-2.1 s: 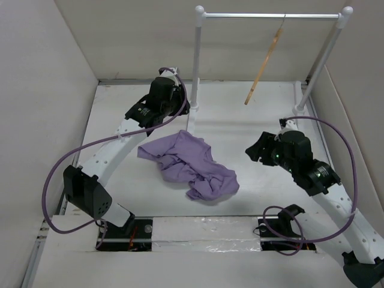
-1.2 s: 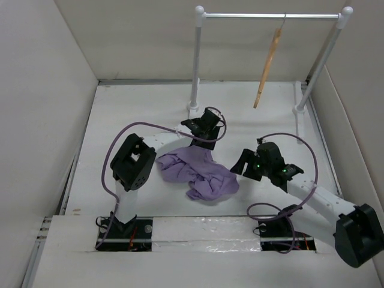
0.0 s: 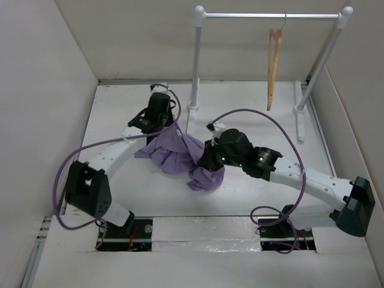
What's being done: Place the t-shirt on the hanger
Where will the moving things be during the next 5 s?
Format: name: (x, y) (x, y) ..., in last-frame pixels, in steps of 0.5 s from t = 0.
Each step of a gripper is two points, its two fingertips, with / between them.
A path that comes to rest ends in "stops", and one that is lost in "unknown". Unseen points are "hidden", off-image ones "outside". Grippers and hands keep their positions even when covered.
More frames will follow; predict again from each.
purple t-shirt: (183, 155) (162, 148) (178, 179) (184, 181) (188, 183) stops
robot's left gripper: (168, 117)/(170, 117) (141, 71)/(143, 70) (213, 139)/(217, 141) (215, 137)/(218, 138) (216, 157)/(219, 159) (217, 157)/(220, 160) (217, 157)/(218, 158) (217, 154)/(218, 155) (213, 156)/(215, 157) (214, 152)/(218, 154) (215, 150)/(220, 152)
robot's right gripper: (197, 164)/(197, 164) (139, 146)/(139, 146) (213, 173)/(213, 173) (235, 174)/(235, 174) (245, 129)/(245, 129) (244, 132)/(245, 133) (240, 140)/(244, 141) (236, 146)/(236, 146) (223, 147)/(226, 148) (244, 143)/(251, 146) (238, 169)/(243, 171)

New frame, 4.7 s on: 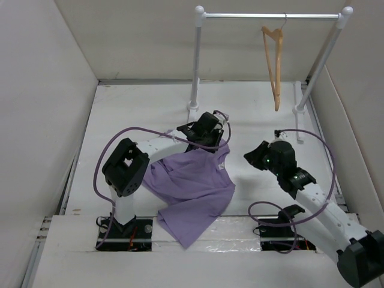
robot's left gripper: (214, 148)/(218, 149) (215, 152)/(221, 156) (211, 157)/(216, 161) (213, 159)/(215, 160) (215, 155)/(216, 157) (215, 154)/(217, 156) (215, 153)/(217, 154) (213, 148)/(215, 149) (217, 146)/(219, 147) (219, 146)/(221, 147) (219, 149)/(221, 150)
robot's right gripper: (244, 155)/(245, 156) (236, 168)/(241, 170) (239, 163)/(244, 166) (239, 164)/(244, 166) (236, 168)/(239, 169) (220, 162)/(227, 165) (220, 164)/(220, 164) (230, 163)/(230, 163) (239, 139)/(246, 141) (275, 51)/(296, 58) (270, 61)/(288, 65)

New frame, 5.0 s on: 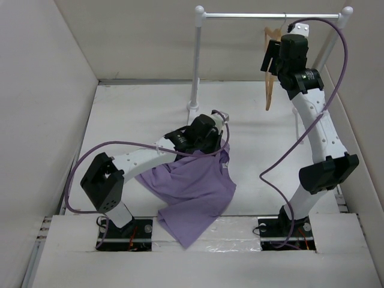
purple t-shirt: (188, 182) (188, 182) (188, 182) (188, 182) (188, 181) (192, 179) (193, 178) (193, 176) (190, 167) (194, 133) (201, 114)
wooden hanger: (271, 62) (273, 61) (275, 59) (283, 67) (275, 128) (276, 160) (263, 158) (240, 151) (213, 140) (210, 113) (218, 97)
robot's left gripper: (219, 149)/(221, 150) (218, 150)/(220, 151) (218, 150)/(220, 150) (219, 146)/(220, 147) (219, 139)/(221, 140) (221, 133)/(223, 133) (223, 135)/(225, 136) (225, 135)/(227, 135) (224, 134)/(226, 134) (214, 123)/(223, 124) (199, 67)/(217, 61)
robot's right gripper: (270, 61)/(288, 65) (272, 64)/(281, 65) (276, 60)/(278, 60) (283, 67)/(285, 68) (275, 130)/(277, 130) (278, 165)/(280, 165) (264, 158)/(266, 159) (246, 152)/(247, 152) (217, 149)/(218, 149) (218, 113)/(220, 112) (226, 107)/(228, 106)

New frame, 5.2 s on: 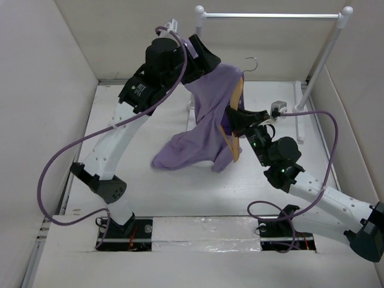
purple t-shirt: (203, 114) (203, 114) (203, 111) (200, 118) (200, 120) (199, 120) (198, 122) (196, 117) (195, 115) (195, 124) (195, 140)
wooden hanger: (219, 96) (220, 94) (217, 86) (215, 96) (214, 97) (211, 98) (209, 100) (206, 90) (202, 82) (200, 88) (200, 110)
robot's left gripper: (202, 69)/(220, 60) (212, 72)/(228, 59) (223, 60)/(225, 56) (221, 72)/(224, 68) (220, 74)/(222, 70) (217, 74)/(219, 70) (213, 77)/(214, 73) (208, 66)/(208, 61) (204, 56)/(205, 52) (204, 67)/(206, 64) (204, 103)/(205, 99)
robot's right gripper: (227, 105)/(229, 105) (225, 106)/(226, 105) (219, 109)/(221, 109) (215, 115)/(225, 112) (239, 123)/(239, 123) (224, 149)/(236, 146) (224, 143)/(227, 142) (220, 154)/(220, 154) (218, 168)/(218, 168) (216, 159)/(216, 159) (203, 173)/(215, 166)

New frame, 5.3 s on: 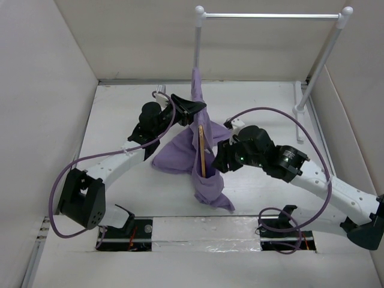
purple t-shirt: (194, 151) (194, 151) (194, 153) (194, 157) (195, 157) (196, 157) (196, 157) (195, 158) (195, 160) stops
wooden hanger: (200, 124) (200, 126) (198, 127) (197, 134) (195, 135) (194, 137) (193, 138) (191, 140) (189, 144) (187, 146) (187, 143)
robot's left gripper: (204, 107)/(205, 104) (204, 110)/(205, 107) (203, 115)/(203, 111) (205, 120)/(204, 116) (202, 120)/(201, 116) (201, 122)/(201, 118) (199, 126)/(199, 122) (198, 128)/(198, 124) (197, 132)/(196, 127) (196, 131)/(195, 126) (193, 127)/(192, 122)
robot's right gripper: (212, 163)/(220, 160) (211, 165)/(211, 165) (202, 153)/(202, 153) (198, 155)/(212, 150) (201, 181)/(209, 176) (192, 184)/(194, 183) (191, 167)/(191, 167) (185, 162)/(191, 160) (177, 170)/(190, 164) (181, 172)/(196, 164) (197, 168)/(199, 167)

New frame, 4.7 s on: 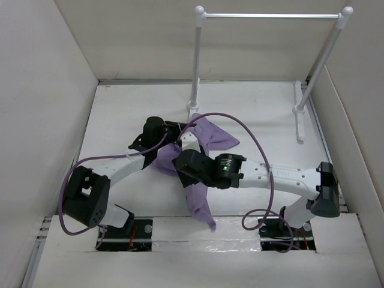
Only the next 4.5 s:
purple t-shirt: (196, 160) (197, 163) (207, 165) (230, 150) (257, 126) (278, 111) (281, 100) (280, 105) (284, 104) (286, 102)
wooden hanger: (187, 146) (187, 141) (211, 122) (241, 105) (291, 71) (311, 58) (311, 46) (307, 58) stops
robot's left gripper: (196, 130)/(196, 125) (192, 127)/(192, 122) (187, 107)/(192, 91) (172, 88)/(182, 78) (177, 92)/(192, 91) (167, 112)/(183, 113) (164, 119)/(180, 120) (163, 120)/(179, 120) (165, 116)/(183, 115) (156, 98)/(176, 92)
robot's right gripper: (182, 174)/(196, 167) (199, 166)/(202, 164) (222, 147)/(224, 146) (249, 126)/(252, 125) (292, 88)/(295, 88) (308, 69)/(311, 70) (310, 56)/(313, 57) (307, 68)/(310, 69) (314, 55)/(337, 64) (281, 104)/(299, 99)

